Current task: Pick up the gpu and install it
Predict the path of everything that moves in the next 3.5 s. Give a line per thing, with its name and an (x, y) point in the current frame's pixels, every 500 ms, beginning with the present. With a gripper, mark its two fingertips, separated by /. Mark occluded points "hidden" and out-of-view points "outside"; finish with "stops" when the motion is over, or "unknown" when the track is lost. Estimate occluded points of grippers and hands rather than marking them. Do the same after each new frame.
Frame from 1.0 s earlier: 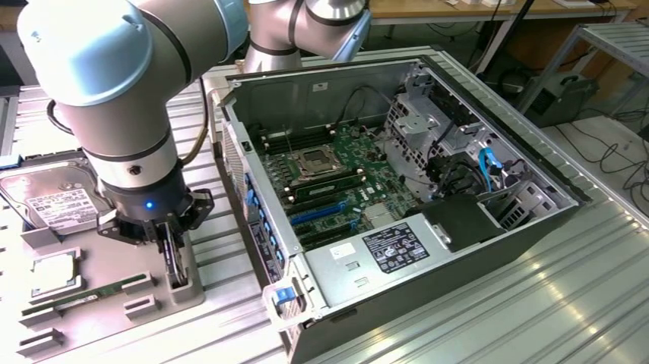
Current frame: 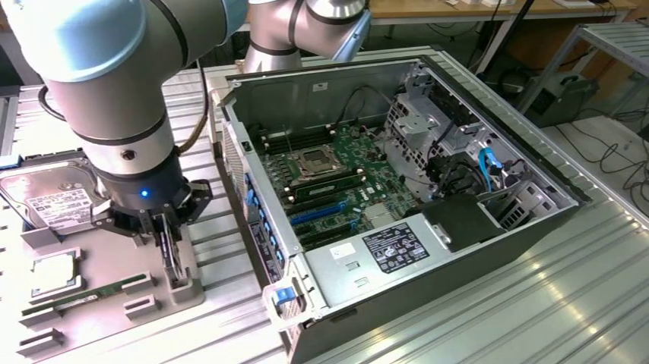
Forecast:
graphics card: (168, 247) (166, 242) (165, 239) (164, 236) (162, 233) (161, 230) (160, 226) (158, 222)
gripper: (177, 236)/(163, 240) (175, 232)/(162, 236) (175, 229)/(160, 233) (173, 226)/(159, 230) (172, 223)/(158, 227) (171, 220)/(156, 224) (170, 216)/(155, 220) (168, 212)/(153, 216)

